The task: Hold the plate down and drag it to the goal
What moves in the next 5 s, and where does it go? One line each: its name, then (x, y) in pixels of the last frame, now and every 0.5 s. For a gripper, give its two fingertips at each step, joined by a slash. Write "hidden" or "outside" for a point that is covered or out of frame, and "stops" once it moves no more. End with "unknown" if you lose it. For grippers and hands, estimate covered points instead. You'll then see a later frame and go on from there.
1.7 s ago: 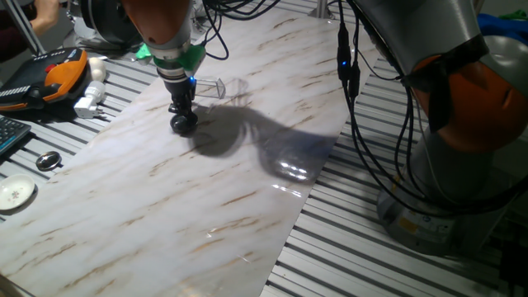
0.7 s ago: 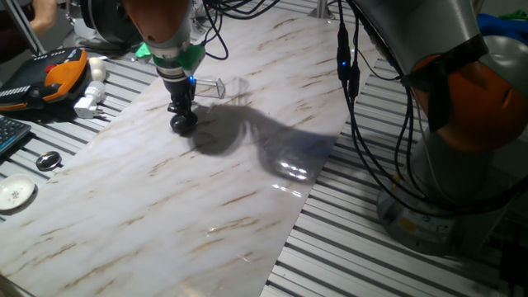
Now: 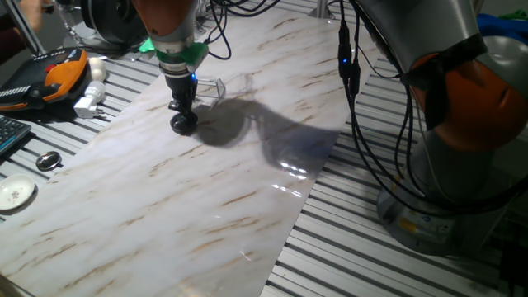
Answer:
small round metal plate: (184, 123) (184, 123) (184, 123) (184, 123) (185, 121) (187, 120) (189, 115) (192, 112) stops
gripper: (186, 116)/(186, 116) (186, 116)/(186, 116) (186, 116)/(186, 116) (186, 116)/(186, 116) (187, 114)/(187, 114) (188, 112)/(188, 112) (191, 108)/(191, 108) (194, 104)/(194, 104) (195, 103)/(195, 103) (191, 104)/(191, 104) (185, 113)/(185, 113)

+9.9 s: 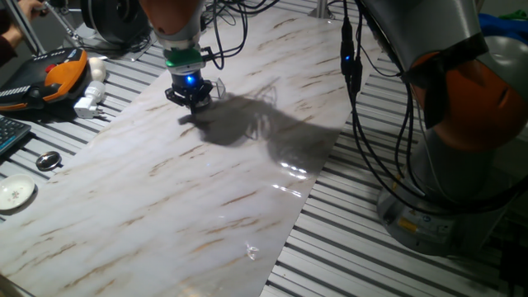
gripper: (192, 111)/(192, 111) (193, 109)/(193, 109) (195, 107)/(195, 107) (195, 106)/(195, 106) (195, 105)/(195, 105) (196, 104)/(196, 104) (196, 103)/(196, 103) (190, 104)/(190, 104) (183, 101)/(183, 101) (186, 90)/(186, 90) (190, 89)/(190, 89)

